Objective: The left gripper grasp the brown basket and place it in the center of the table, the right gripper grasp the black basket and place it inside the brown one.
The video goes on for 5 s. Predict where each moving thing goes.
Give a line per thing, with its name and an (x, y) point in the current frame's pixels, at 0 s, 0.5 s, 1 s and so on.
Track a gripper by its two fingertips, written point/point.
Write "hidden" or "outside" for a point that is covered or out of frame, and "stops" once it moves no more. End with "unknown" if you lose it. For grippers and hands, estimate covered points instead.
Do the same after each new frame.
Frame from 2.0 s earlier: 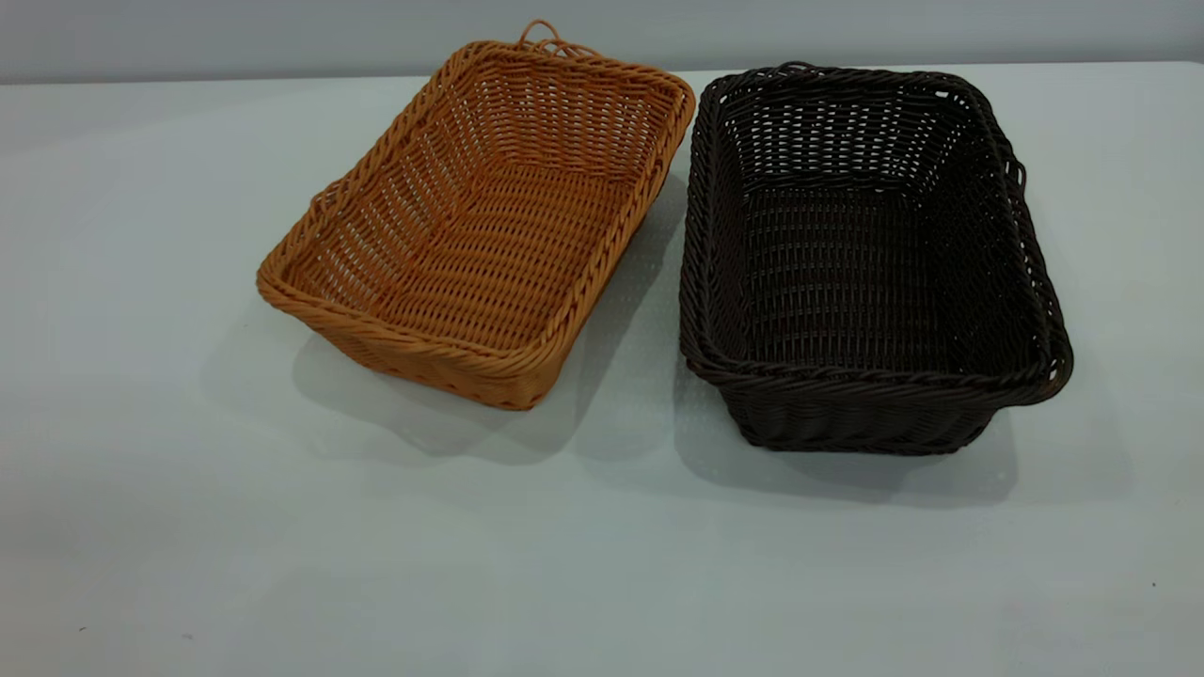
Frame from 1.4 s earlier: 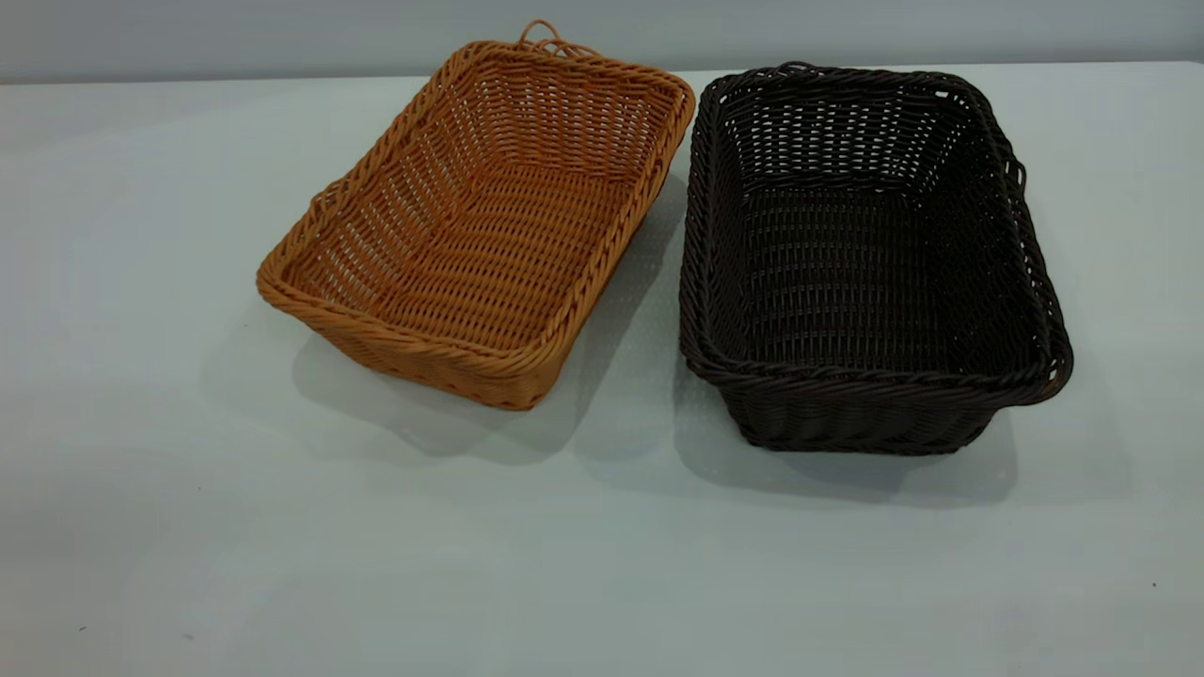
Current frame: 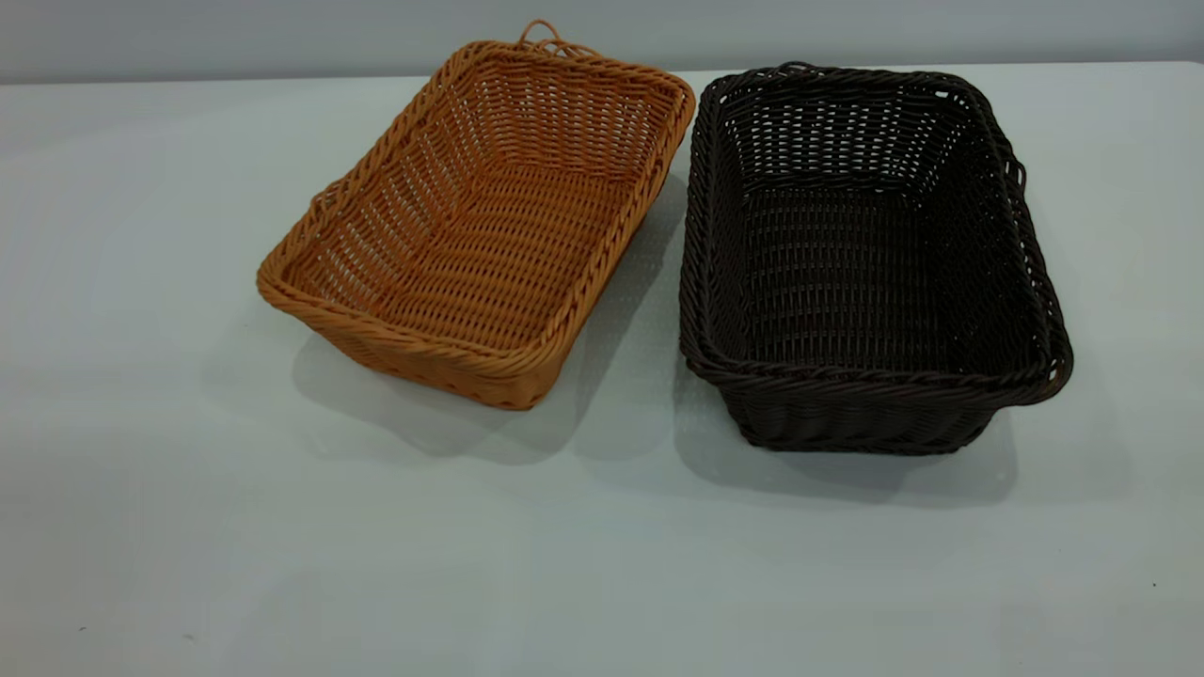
brown wicker basket: (482, 226) (482, 226) (482, 226) (482, 226) (481, 225) (480, 224) (451, 135) (435, 100) (435, 102) (436, 100) (419, 113)
black wicker basket: (867, 258) (867, 258) (867, 258) (867, 258) (867, 258) (867, 258) (867, 258) (867, 258) (867, 258) (868, 255) (875, 191)
robot's left gripper: outside outside outside (218, 31)/(289, 40) (325, 149)/(384, 161) (385, 189)/(418, 197) (372, 49)/(381, 51) outside outside outside (349, 1)/(358, 4)
robot's right gripper: outside outside outside outside outside outside (916, 285)/(1016, 357) (838, 372)/(911, 463) (883, 362)/(945, 449) (883, 385)/(938, 460) (953, 299)/(961, 311)

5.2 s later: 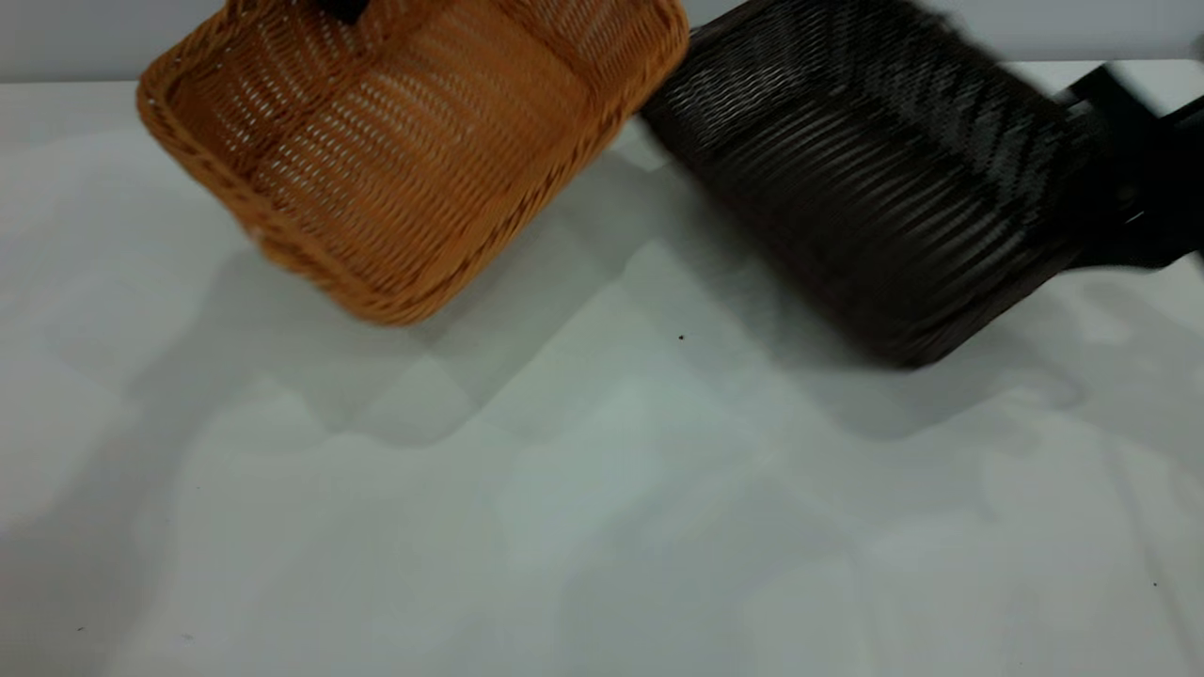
brown wicker basket: (412, 118) (480, 210) (603, 315) (613, 338) (610, 323) (609, 320) (609, 320) (609, 320) (608, 322) (611, 310) (611, 310)
black wicker basket: (879, 165) (1017, 23) (1021, 26) (1016, 24) (1016, 13) (818, 75) (597, 158) (587, 221) (592, 242) (611, 250) (612, 255)
robot's left gripper: (349, 3)/(358, 7) (471, 85)/(471, 92) (607, 197)/(606, 205) (620, 189)/(617, 221) (607, 51)/(628, 98) outside outside stops
robot's right gripper: (1039, 256)/(1047, 266) outside outside outside outside (1105, 65)/(1114, 73) (867, 115)/(877, 120) (837, 183)/(847, 187) (830, 198)/(840, 202) (841, 196)/(851, 200) (807, 166)/(875, 191)

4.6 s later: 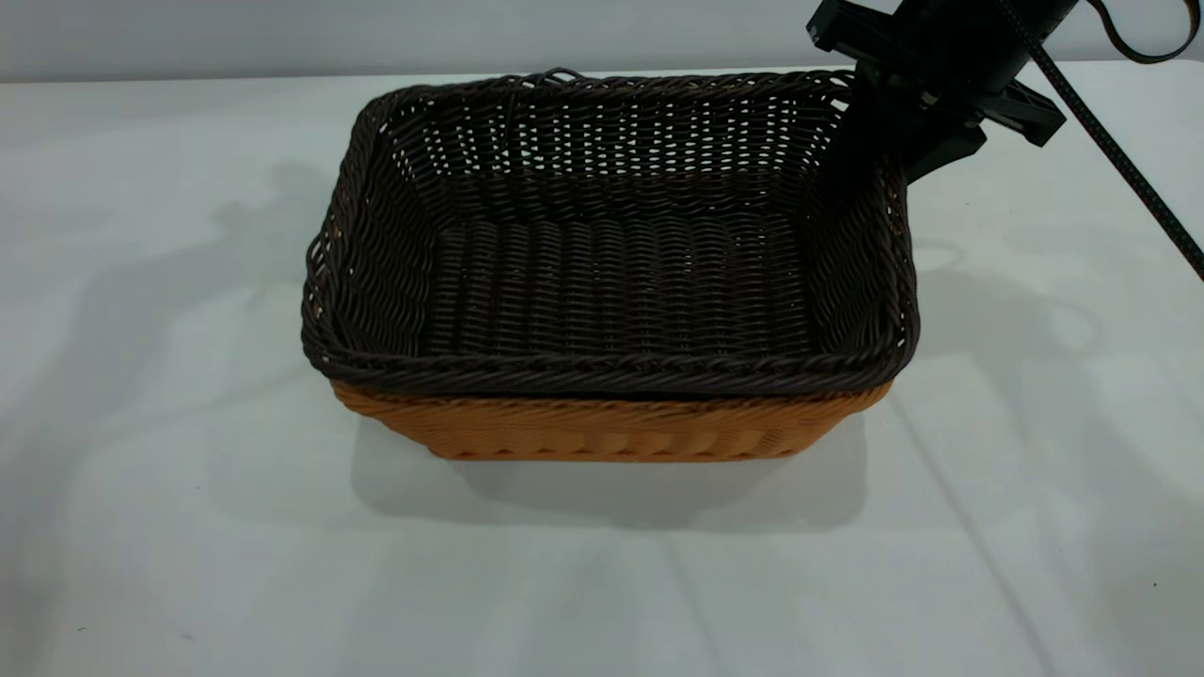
robot's right gripper: (838, 196)/(853, 201) (812, 123)/(893, 149) outside outside stops

